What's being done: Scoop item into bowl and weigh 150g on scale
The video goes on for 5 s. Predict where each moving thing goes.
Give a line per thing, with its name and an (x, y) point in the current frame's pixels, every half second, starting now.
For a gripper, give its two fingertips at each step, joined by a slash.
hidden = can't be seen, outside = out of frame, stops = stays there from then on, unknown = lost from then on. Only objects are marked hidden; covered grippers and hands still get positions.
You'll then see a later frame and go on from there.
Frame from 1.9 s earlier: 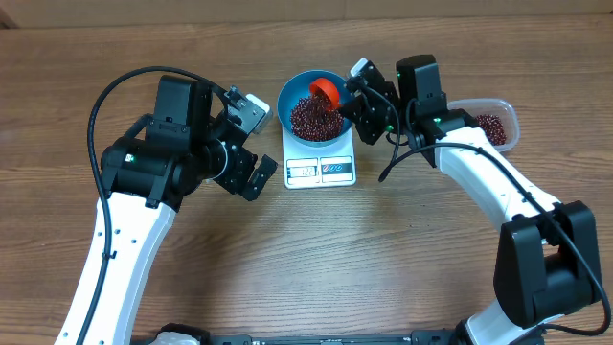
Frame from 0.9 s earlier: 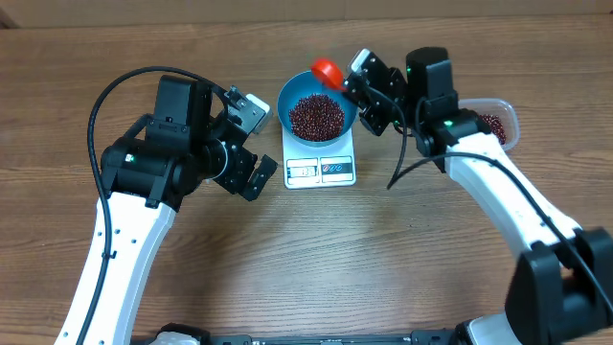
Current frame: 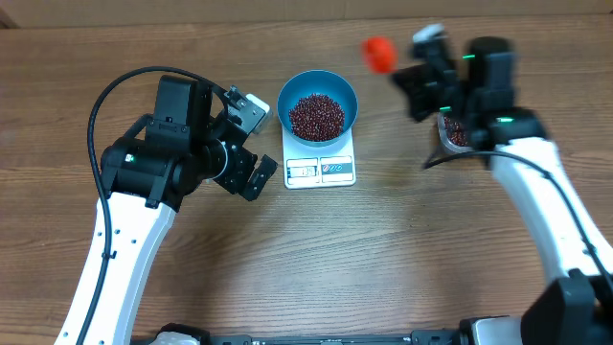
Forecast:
red measuring scoop with blue handle tip: (392, 65) (484, 101) (485, 114) (487, 127) (491, 137) (499, 129) (476, 114) (418, 107) (350, 107) (343, 103) (342, 98)
robot's right gripper: (406, 75)/(406, 75) (480, 112)/(480, 112) (485, 133)/(485, 133) (459, 146)/(459, 146) (487, 143)/(487, 143) (500, 135)/(500, 135) (489, 122)/(489, 122) (405, 112)/(405, 112) (354, 114)/(354, 114) (347, 107)/(347, 107) (348, 103)/(348, 103)

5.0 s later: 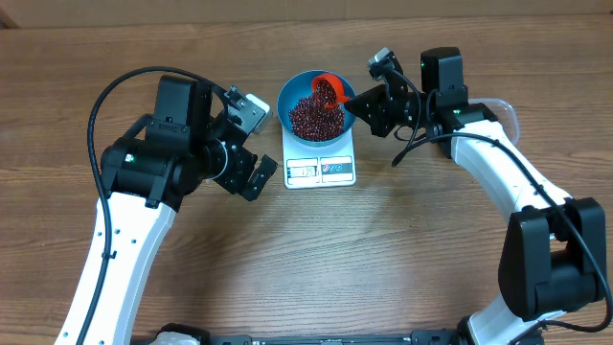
red measuring scoop with blue handle tip: (342, 98) (342, 98) (342, 98) (342, 98) (342, 98) (342, 98) (342, 99) (342, 98) (389, 95) (467, 93) (506, 104)
robot's right gripper: (348, 103)/(348, 103) (348, 103)/(348, 103) (348, 103)/(348, 103) (348, 103)/(348, 103) (348, 103)/(348, 103) (348, 103)/(348, 103) (348, 104)/(348, 104) (348, 105)/(348, 105) (355, 95)/(355, 95) (453, 89)/(453, 89) (504, 118)/(504, 118)

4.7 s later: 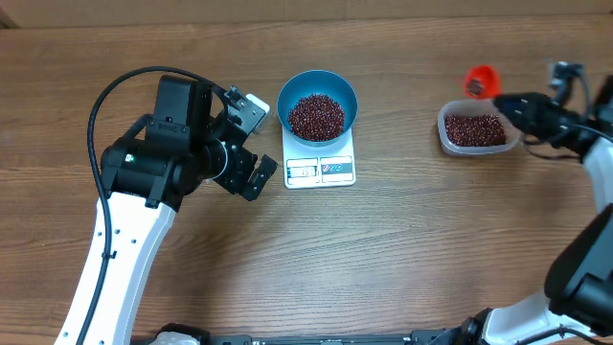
red measuring scoop with blue handle tip: (498, 92) (511, 112) (506, 116) (499, 107) (471, 98) (383, 101) (351, 101) (337, 101) (337, 107) (333, 115) (333, 112)
robot's right gripper: (495, 101)/(495, 101) (508, 118)/(508, 118) (499, 123)/(499, 123) (496, 122)/(496, 122) (485, 106)/(485, 106) (386, 106)/(386, 106) (338, 108)/(338, 108) (341, 107)/(341, 107) (340, 115)/(341, 114) (333, 123)/(333, 123) (330, 117)/(331, 117)

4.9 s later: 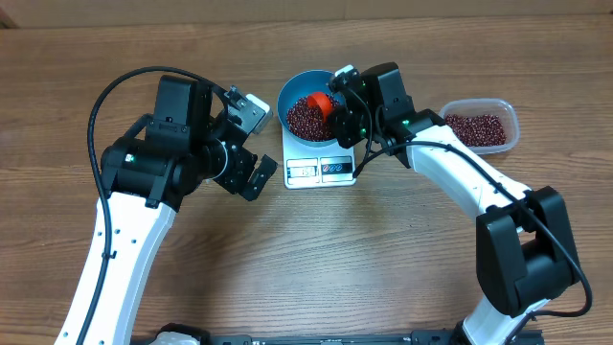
red measuring scoop with blue handle tip: (331, 113) (340, 108) (346, 103) (344, 103) (345, 97) (343, 91) (345, 91) (346, 94) (345, 98) stops
robot's right gripper: (331, 117)/(331, 117) (343, 110)/(343, 110) (348, 106)/(348, 106) (348, 106)/(348, 106) (346, 106)/(346, 106) (349, 91)/(349, 91) (350, 95)/(350, 95) (352, 95)/(353, 94) (348, 97)/(348, 97) (348, 97)/(348, 97) (343, 96)/(343, 96)

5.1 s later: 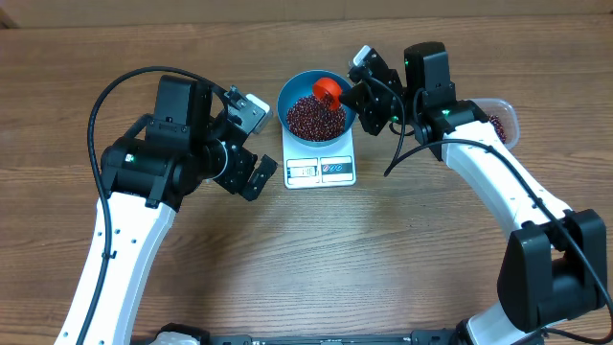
red measuring scoop with blue handle tip: (340, 97) (344, 98) (341, 99) (341, 99) (341, 99) (341, 99) (346, 97) (372, 88) (397, 79) (457, 80) (497, 106)
robot's right gripper: (344, 96)/(344, 96) (346, 97)/(346, 97) (346, 98)/(346, 98) (344, 98)/(344, 98) (344, 98)/(344, 98) (344, 98)/(344, 98) (344, 98)/(344, 98) (355, 90)/(355, 90) (387, 78)/(387, 78) (463, 80)/(463, 80) (500, 106)/(500, 106)

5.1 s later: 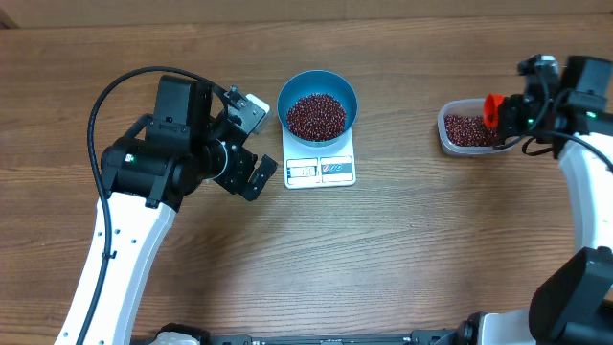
red measuring scoop with blue handle tip: (504, 112) hidden (484, 137) (463, 174) (451, 192) (448, 195) (454, 196) (464, 197) stops
robot's right gripper: (501, 110)/(501, 110) (510, 101)/(510, 101) (482, 134)/(482, 134) (465, 182)/(465, 182) (449, 195)/(449, 195) (450, 196)/(451, 198) (456, 184)/(474, 209) (488, 178)/(515, 210) (485, 166)/(515, 195) (478, 147)/(508, 153) (471, 160)/(499, 174)

